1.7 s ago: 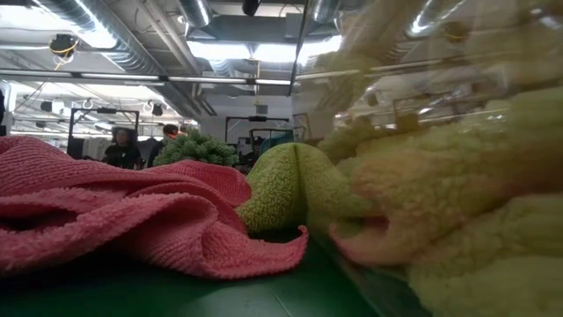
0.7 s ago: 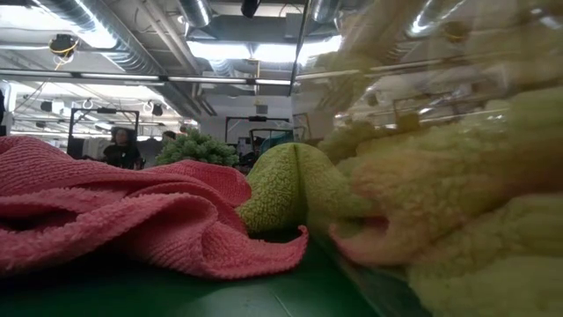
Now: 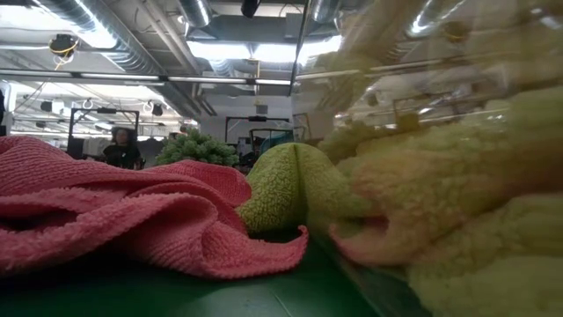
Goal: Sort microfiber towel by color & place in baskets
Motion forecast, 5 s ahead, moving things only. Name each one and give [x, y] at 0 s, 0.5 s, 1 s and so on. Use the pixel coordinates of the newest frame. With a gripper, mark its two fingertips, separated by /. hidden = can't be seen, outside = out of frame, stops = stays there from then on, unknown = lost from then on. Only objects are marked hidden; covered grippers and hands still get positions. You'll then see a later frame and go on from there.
robot's left gripper: outside outside outside outside outside outside outside outside outside outside [227, 45]/[226, 33]
robot's right gripper: [395, 142]/[396, 142] [391, 146]/[393, 146] [396, 131]/[407, 132] [431, 117]/[442, 121] [444, 133]/[455, 130] [456, 143]/[459, 141] [444, 134]/[445, 134] [443, 145]/[444, 145] [444, 148]/[445, 147] [444, 145]/[454, 142] [435, 100]/[446, 98]

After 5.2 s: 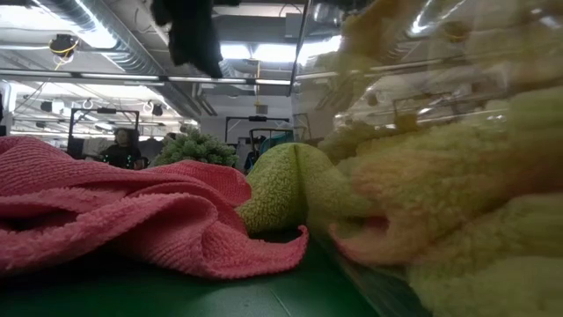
yellow-green towel: [262, 191] [262, 191] [262, 191] [263, 191] [263, 170] [270, 110] [285, 64] [289, 60] [294, 44] [304, 4] hidden
robot's left gripper: [220, 76]/[218, 61] [213, 140]/[211, 131] [201, 172]/[197, 171] [194, 216]/[189, 221] [227, 160]/[227, 159] [279, 33]/[279, 32] [290, 4]/[290, 4] outside outside outside outside
robot's right gripper: [431, 84]/[442, 84] [396, 50]/[403, 55] [368, 2]/[370, 15] outside/[356, 4] outside/[350, 14] outside/[333, 13] outside/[321, 1] outside outside [364, 13]/[364, 14] [403, 44]/[403, 44]

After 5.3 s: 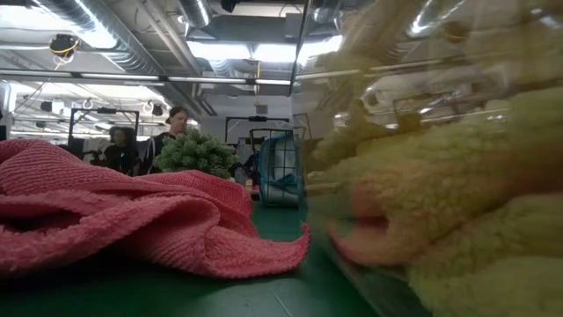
robot's left gripper: outside outside outside outside outside [211, 20]/[212, 4] [164, 94]/[170, 89] [157, 145]/[162, 147] [149, 170]/[154, 176] [135, 214]/[140, 218] [168, 197]/[168, 197]
robot's right gripper: [415, 74]/[416, 74] [416, 125]/[416, 125] [415, 156]/[416, 156] [417, 160]/[419, 161] [418, 156]/[429, 157] [423, 120]/[435, 122] [419, 80]/[432, 88] [396, 47]/[404, 62] [395, 19]/[396, 39] outside outside/[379, 19]

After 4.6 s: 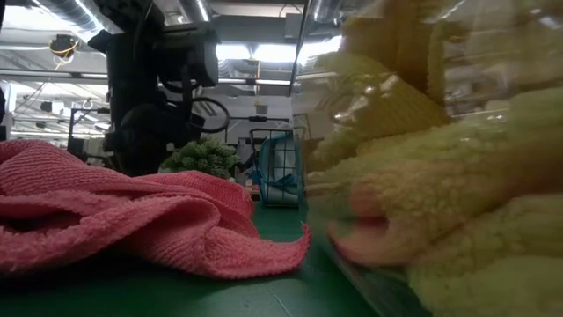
blue towel: hidden [192, 180] [233, 118] [275, 56] [283, 86] [283, 138] [283, 161] stops
robot's left gripper: [138, 215]/[142, 217] [177, 187]/[177, 187] [232, 101]/[232, 100] [292, 6]/[293, 5] [307, 18]/[308, 17] [316, 96]/[317, 96] [312, 108]/[319, 105] [297, 88]/[305, 78] [260, 52]/[256, 29] [172, 66]/[147, 39] [118, 153]/[78, 135]
robot's right gripper: outside outside/[377, 23] [395, 39]/[380, 63] [394, 42]/[380, 65] [391, 39]/[378, 63] stops

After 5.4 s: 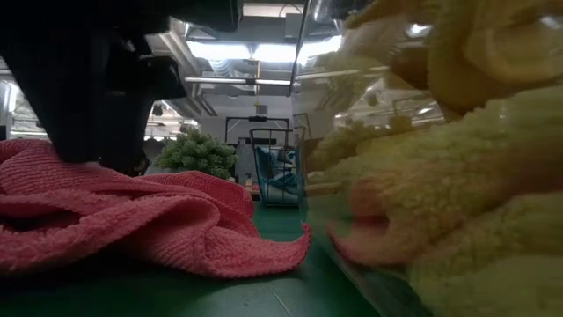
pink towel: [130, 215] [134, 219] [142, 204] [182, 114] [251, 48] [272, 44] [293, 40] hidden hidden hidden hidden
robot's left gripper: [115, 181]/[72, 169] [121, 248]/[82, 258] [130, 241]/[128, 242] [190, 94]/[190, 94] [270, 33]/[270, 32] [340, 11]/[341, 10] [352, 1]/[352, 1] outside outside outside outside
robot's right gripper: [391, 36]/[377, 61] [391, 36]/[377, 61] [391, 35]/[377, 60] [372, 6]/[359, 37] outside outside/[332, 10] [343, 31]/[337, 46] [360, 18]/[359, 21] outside outside outside

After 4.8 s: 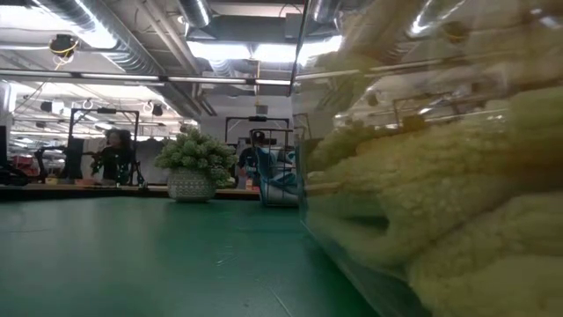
blue towel with white tag: hidden hidden hidden hidden hidden hidden hidden [26, 128] [93, 125] [176, 122] [259, 119]

